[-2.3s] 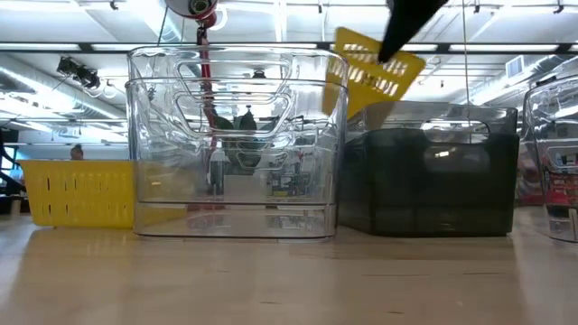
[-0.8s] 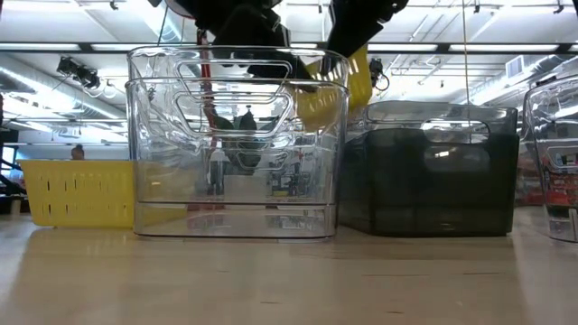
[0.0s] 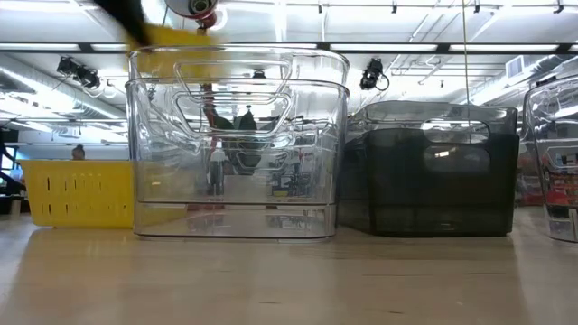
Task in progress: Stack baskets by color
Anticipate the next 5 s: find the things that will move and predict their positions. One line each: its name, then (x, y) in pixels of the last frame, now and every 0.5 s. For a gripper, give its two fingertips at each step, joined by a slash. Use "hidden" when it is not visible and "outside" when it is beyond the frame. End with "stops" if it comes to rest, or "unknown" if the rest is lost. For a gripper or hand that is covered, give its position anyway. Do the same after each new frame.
yellow slotted basket: (179, 54) (95, 124) (101, 168) (101, 175) (101, 182) stops
nested pair of clear bins: (237, 142) (237, 142) (254, 142) stops
smoky gray bin: hidden hidden hidden hidden hidden hidden hidden (132, 4) (283, 9) (386, 44) (413, 76)
robot's left gripper: (153, 48)/(152, 48) (63, 118)/(62, 118) (66, 155)/(59, 155) (78, 84)/(46, 70) outside outside outside outside outside outside (445, 17)/(447, 15)

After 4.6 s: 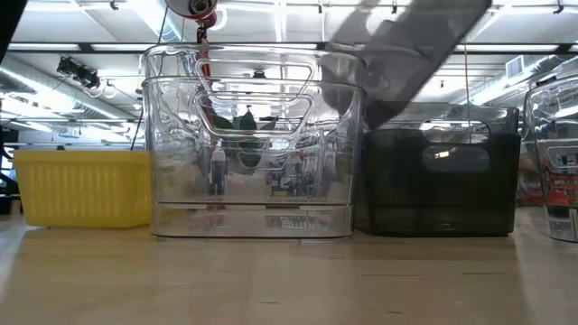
yellow slotted basket: (101, 185) (101, 185) (101, 185) (101, 185) (101, 185) (98, 185) (97, 185) (97, 185) (97, 185) (93, 185) (84, 185)
yellow slotted basket: (102, 193) (102, 193) (102, 193) (102, 193) (102, 193) (99, 193) (98, 193) (98, 193) (98, 193) (94, 193) (84, 193)
nested pair of clear bins: (254, 142) (252, 142) (250, 142) (249, 142) (249, 142) (247, 142) (246, 142) (246, 142) (243, 142) (232, 142) (214, 141)
nested pair of smoky gray bins: (428, 170) (426, 170) (423, 170) (423, 170) (423, 170) (417, 170) (414, 171) (414, 171) (412, 171) (408, 170) (402, 169)
smoky gray bin: (402, 52) (415, 82) (429, 111) (433, 117) (433, 117) (419, 86) (408, 61) (403, 62) (402, 94) (398, 116) (395, 114)
robot's left gripper: outside (448, 28)/(452, 23) (440, 11)/outside outside outside outside outside outside outside stops
robot's right gripper: outside outside outside (482, 3)/(480, 6) (430, 90)/(413, 96) (409, 126)/(408, 126) (479, 53)/(477, 53) (468, 67)/(465, 67) (469, 110)/(461, 108) (456, 94)/(430, 86) (462, 65)/(426, 64)

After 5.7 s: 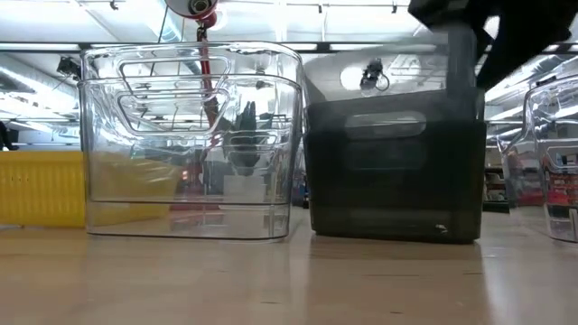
yellow slotted basket: (70, 185) (70, 185) (70, 185) (70, 185) (66, 185) (66, 185) (66, 185) (66, 185) (66, 185) (91, 184) (128, 183)
yellow slotted basket: (70, 193) (70, 193) (70, 193) (70, 193) (66, 193) (66, 193) (66, 193) (66, 193) (66, 193) (91, 192) (128, 191)
nested pair of clear bins: (190, 141) (190, 141) (190, 141) (190, 141) (187, 141) (186, 141) (186, 141) (186, 141) (186, 141) (218, 140) (266, 140)
clear plastic bin: (555, 158) (555, 158) (555, 158) (555, 158) (555, 158) (555, 158) (555, 158) (555, 158) (555, 158) (561, 159) (571, 160)
nested pair of smoky gray bins: (395, 167) (395, 167) (395, 167) (400, 167) (406, 166) (407, 166) (407, 166) (407, 166) (407, 166) (432, 166) (468, 167)
smoky gray bin: (390, 110) (394, 126) (394, 126) (400, 125) (406, 123) (407, 123) (406, 123) (406, 123) (406, 123) (431, 123) (467, 124)
robot's left gripper: outside outside outside outside outside outside (117, 15)/(117, 15) (53, 137)/(53, 137) (56, 167)/(56, 167) (78, 190)/(79, 190) (108, 179)/(108, 179)
robot's right gripper: (467, 108)/(447, 102) (462, 56)/(458, 56) (352, 65)/(352, 65) (367, 81)/(367, 81) (322, 52)/(322, 52) (296, 96)/(296, 96) outside (423, 11)/(422, 11) (431, 6)/(431, 6) (432, 5)/(432, 5) outside

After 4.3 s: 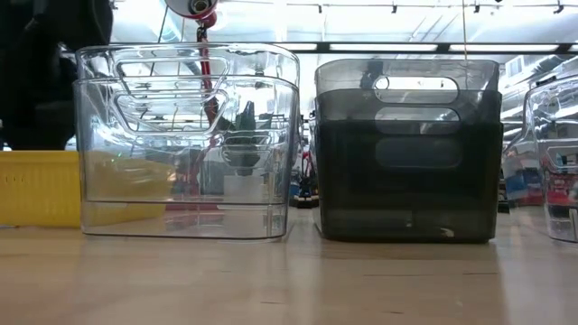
yellow slotted basket: (66, 185) (128, 182) (127, 185) (126, 185) (126, 185) (124, 185) (120, 185) stops
yellow slotted basket: (66, 193) (128, 190) (127, 193) (126, 193) (126, 193) (124, 193) (120, 193) stops
nested pair of clear bins: (186, 141) (266, 140) (266, 140) (266, 140) (266, 140) (261, 140) (252, 140) (249, 140) (249, 140) (256, 138) (273, 133)
clear plastic bin: (555, 158) (571, 160) (571, 160) (571, 160) (571, 160) (570, 152) (556, 117) (501, 23) (373, 37) (297, 49) (298, 60)
nested pair of smoky gray bins: (407, 166) (468, 167) (468, 167) (468, 167) (468, 167) (466, 167) (461, 167) (461, 167) (461, 167) (467, 167) (480, 167)
smoky gray bin: (406, 123) (467, 124) (467, 124) (467, 124) (467, 124) (465, 124) (461, 124) (461, 124) (461, 124) (466, 124) (479, 124)
robot's left gripper: (50, 186)/(50, 186) (108, 183)/(109, 183) (107, 128)/(108, 128) (147, 42)/(148, 41) stops
robot's right gripper: (432, 5)/(432, 5) (433, 7)/(432, 7) outside outside outside outside outside (559, 52)/(558, 52) outside (295, 40)/(295, 40) (299, 52)/(300, 54)

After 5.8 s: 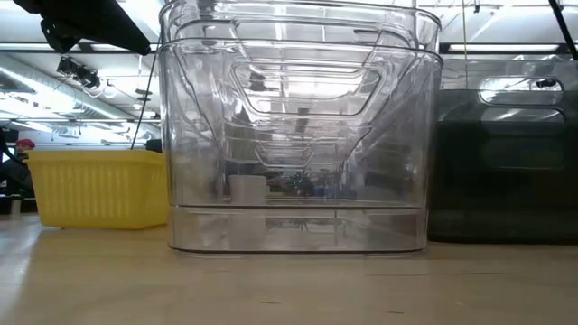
nested pair of clear bins: (300, 125) (300, 126) (292, 128) (279, 132) (302, 140) stops
clear plastic bin: (301, 77) (300, 77) (293, 78) (281, 81) (303, 95) stops
nested pair of smoky gray bins: (500, 167) (500, 167) (500, 167) (500, 167) (506, 167) (506, 167) (506, 167) (477, 175) (442, 182) (432, 184) (432, 184)
smoky gray bin: (500, 124) (500, 124) (500, 124) (500, 124) (505, 124) (505, 124) (505, 124) (477, 145) (442, 164) (432, 168) (432, 169)
robot's left gripper: (147, 48)/(148, 46) (147, 48)/(147, 47) (147, 48)/(147, 47) (147, 51)/(147, 50) (147, 54)/(147, 54) (166, 87)/(166, 87) (185, 104)/(185, 104) stops
robot's right gripper: outside (314, 68)/(306, 78) outside (236, 22)/(236, 24) (270, 25)/(270, 26) outside (531, 138)/(495, 136) (493, 180)/(490, 178) (448, 173)/(447, 172) (439, 173)/(434, 170) (407, 102)/(403, 102)

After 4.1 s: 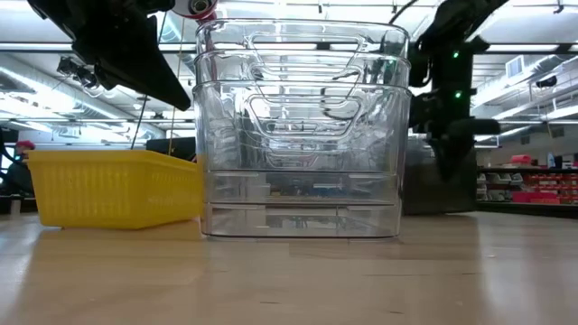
nested pair of clear bins: (302, 144) (302, 144) (302, 144) (313, 151) (327, 160) (341, 169) (358, 175) (366, 175) stops
clear plastic bin: (302, 97) (302, 97) (302, 97) (313, 111) (328, 128) (342, 144) (358, 156) (366, 156) stops
nested pair of smoky gray bins: (435, 183) (432, 184) (432, 184) (432, 184) (432, 184) (432, 184) (439, 184) (447, 184) stops
smoky gray bin: (435, 167) (432, 169) (432, 169) (432, 169) (432, 169) (432, 169) (439, 169) (447, 169) stops
robot's left gripper: (186, 104)/(186, 104) (187, 103)/(187, 103) (190, 100)/(190, 100) (259, 142)/(259, 142) (295, 117)/(295, 117) (236, 53)/(236, 53) (228, 56)/(229, 56) (222, 55)/(222, 54) stops
robot's right gripper: (445, 173)/(444, 173) (441, 167)/(436, 164) (393, 66)/(385, 70) (375, 25)/(359, 39) (412, 123)/(391, 123) (335, 141)/(334, 140) (344, 150)/(344, 150) (354, 150)/(353, 150) (358, 90)/(356, 91) outside outside

